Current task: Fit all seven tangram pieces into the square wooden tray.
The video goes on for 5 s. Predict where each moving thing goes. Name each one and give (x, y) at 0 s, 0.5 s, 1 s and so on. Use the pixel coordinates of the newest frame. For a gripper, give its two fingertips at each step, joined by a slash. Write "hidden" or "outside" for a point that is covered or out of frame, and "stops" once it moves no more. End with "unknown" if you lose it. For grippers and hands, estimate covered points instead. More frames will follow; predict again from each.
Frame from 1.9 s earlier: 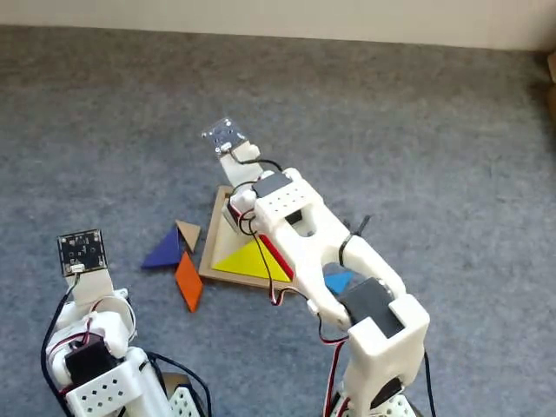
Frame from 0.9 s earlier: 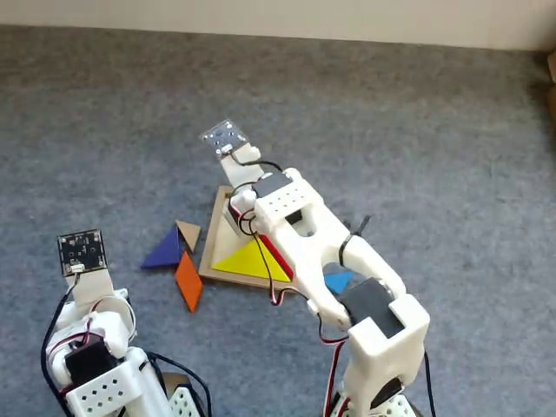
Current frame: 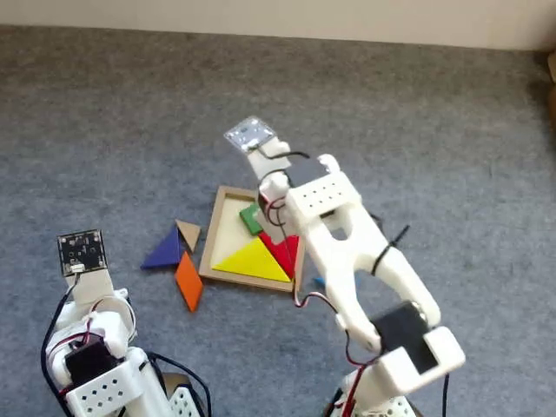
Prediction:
right gripper: (270, 231)/(297, 215) (303, 262)/(331, 248) (315, 283)/(344, 270) (327, 283)/(354, 272) (333, 280)/(357, 269) (332, 280)/(350, 271) (335, 280)/(352, 272) (335, 279)/(353, 270) (318, 263)/(335, 254) (297, 243)/(314, 233) (280, 228)/(295, 216)

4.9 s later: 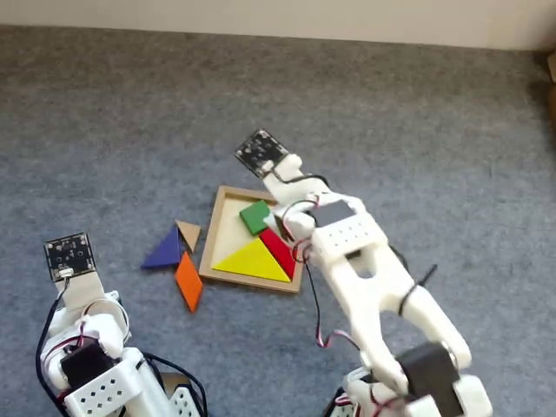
right gripper: (281, 228)/(296, 216) (275, 228)/(291, 216) (275, 228)/(291, 216) (278, 219)/(294, 208) (278, 214)/(295, 204) (276, 214)/(294, 205) (274, 213)/(293, 205) (275, 204)/(293, 195) (277, 197)/(292, 190) (283, 194)/(291, 190) (289, 192)/(296, 189)

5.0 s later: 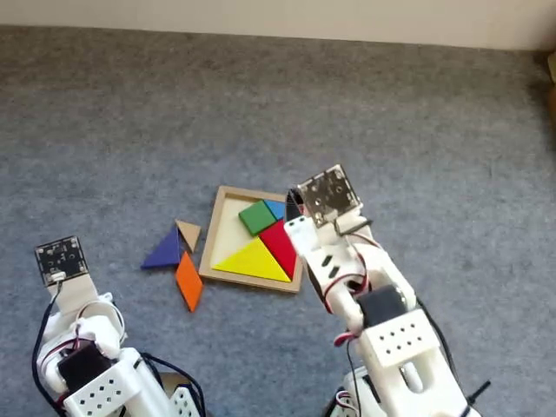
left gripper: (100, 339)/(107, 337) (100, 339)/(107, 337) (100, 339)/(107, 337) (100, 339)/(107, 337) (100, 339)/(107, 337) (100, 339)/(107, 337) (100, 339)/(107, 337) (100, 339)/(107, 337) (101, 338)/(108, 336) (103, 337)/(110, 335) (116, 332)/(123, 331)
right gripper: (289, 192)/(296, 189) (296, 193)/(302, 191) (302, 194)/(308, 192) (311, 193)/(317, 191) (350, 192)/(356, 191) (373, 201)/(378, 200) (364, 242)/(369, 241) (358, 282)/(364, 281) (357, 297)/(364, 296) (358, 306)/(364, 306) (358, 307)/(364, 307)

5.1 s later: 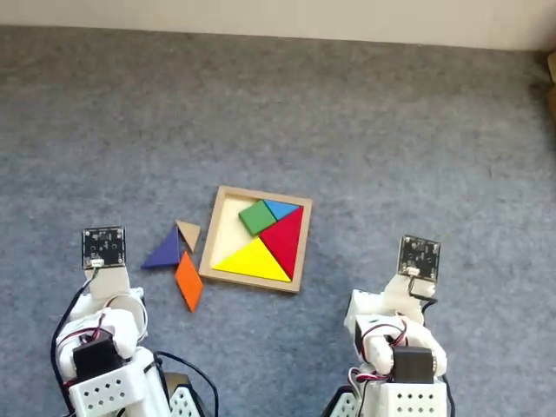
small tan triangle: (189, 233) (189, 233) (189, 233) (189, 233) (189, 233) (189, 233) (190, 231) (191, 230) (189, 229) (199, 233) (218, 239)
left gripper: (119, 331)/(126, 330) (130, 319)/(137, 320) (146, 290)/(153, 291) (156, 261)/(169, 262) (169, 235)/(194, 234) (169, 241)/(197, 235) (172, 238)/(200, 230) (175, 236)/(204, 225) (177, 234)/(200, 225) (189, 234)/(208, 230) (208, 234)/(227, 237)

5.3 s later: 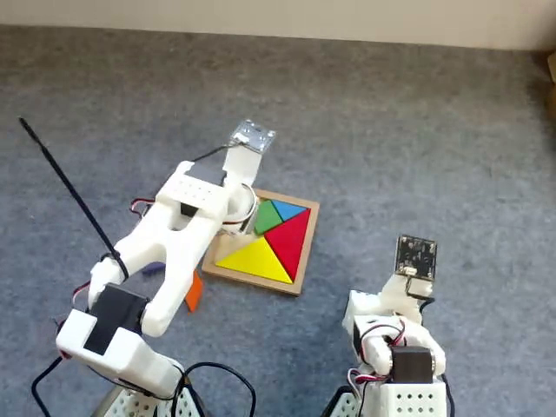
small tan triangle: (229, 242) (230, 242) (234, 228) hidden hidden hidden hidden hidden (250, 234) stops
left gripper: (219, 235)/(238, 242) (218, 235)/(243, 243) (203, 226)/(226, 232) (207, 228)/(228, 234) (217, 232)/(236, 239) (227, 236)/(244, 244) (214, 246)/(236, 253) (196, 256)/(224, 263) (177, 267)/(211, 273) (165, 285)/(202, 285) (167, 284)/(201, 285)

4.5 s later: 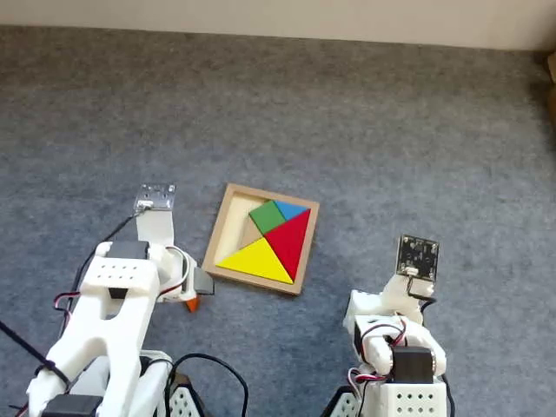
orange parallelogram: (189, 281) (189, 282) (187, 281) (179, 270) (172, 244) (202, 242) (223, 242) (228, 241) stops
left gripper: (165, 285)/(202, 285) (167, 284)/(201, 285) (172, 279)/(198, 281) (168, 268)/(189, 271) (162, 245)/(182, 248) (193, 241)/(213, 246) (211, 238)/(236, 245) (202, 234)/(234, 242) (194, 233)/(224, 239) (197, 237)/(224, 242) (181, 230)/(204, 234)

